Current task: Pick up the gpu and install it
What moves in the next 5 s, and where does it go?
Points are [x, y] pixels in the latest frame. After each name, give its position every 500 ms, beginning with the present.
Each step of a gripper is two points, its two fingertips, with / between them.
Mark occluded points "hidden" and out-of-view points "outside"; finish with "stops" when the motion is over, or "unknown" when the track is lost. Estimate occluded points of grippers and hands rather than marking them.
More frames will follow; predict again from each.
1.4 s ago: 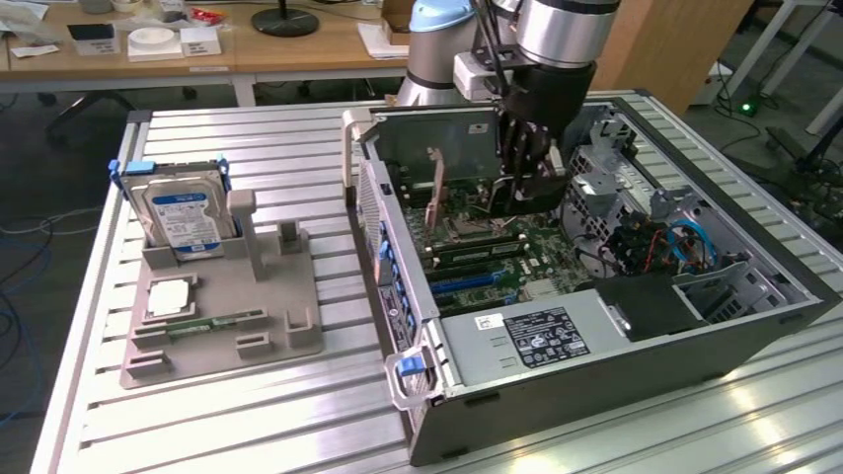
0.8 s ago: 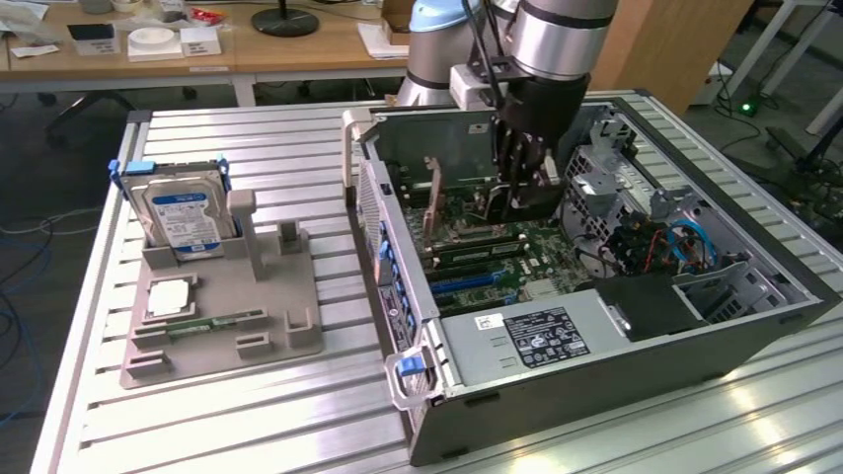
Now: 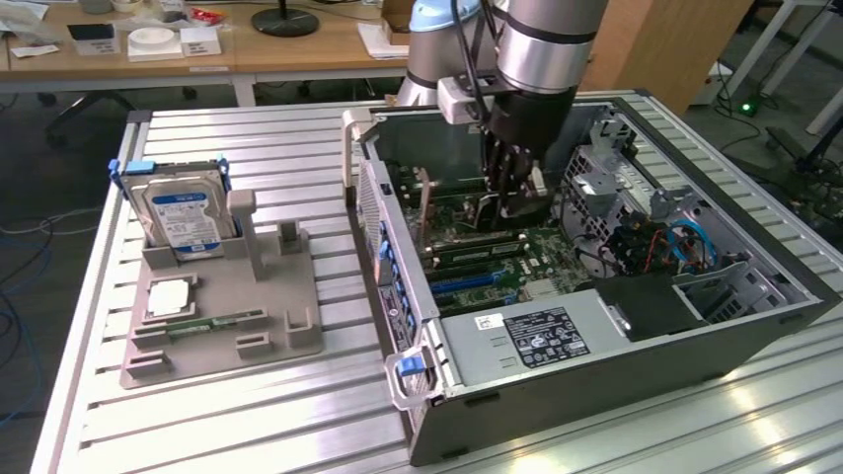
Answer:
graphics card with metal bracket: [489, 213] [487, 219] [486, 224] [485, 229] [483, 234] [483, 236] [482, 237] [482, 239] [481, 241] stops
gripper: [494, 215]/[500, 226] [495, 222]/[501, 232] [495, 227]/[501, 238] [494, 232]/[499, 243] [492, 237]/[497, 247] [489, 236]/[494, 247] [489, 236]/[495, 247] [490, 237]/[495, 248] [489, 239]/[494, 250] [488, 244]/[494, 255] [486, 246]/[491, 257]

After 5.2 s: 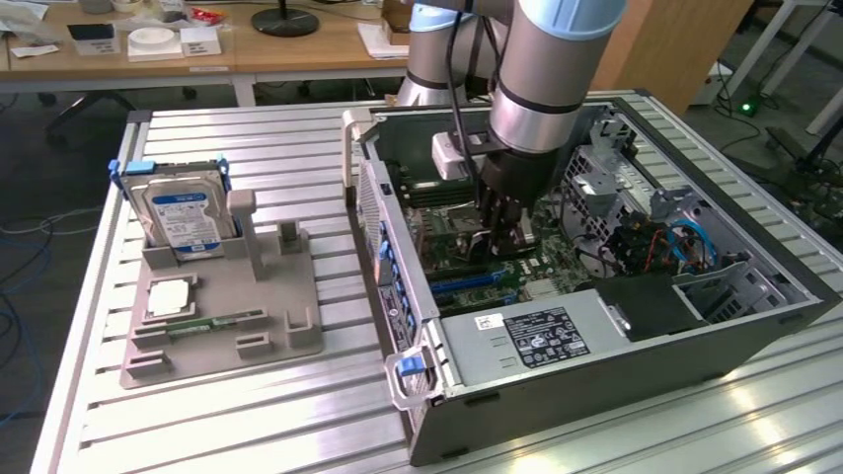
gripper: [486, 248]/[491, 259] [484, 252]/[489, 263] [482, 255]/[487, 266] [479, 257]/[484, 268] [477, 259]/[482, 270] stops

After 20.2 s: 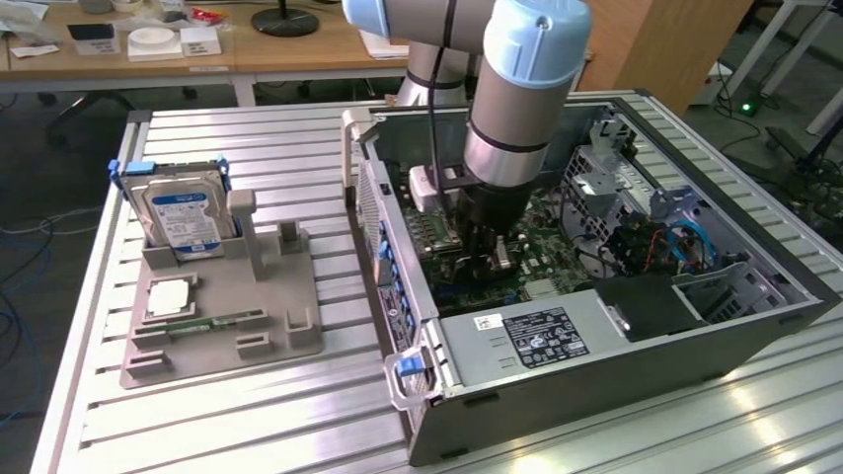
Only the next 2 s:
gripper: [467, 266]/[474, 282] [469, 259]/[476, 275] [472, 251]/[478, 267] [474, 243]/[481, 258] [479, 247]/[479, 247]

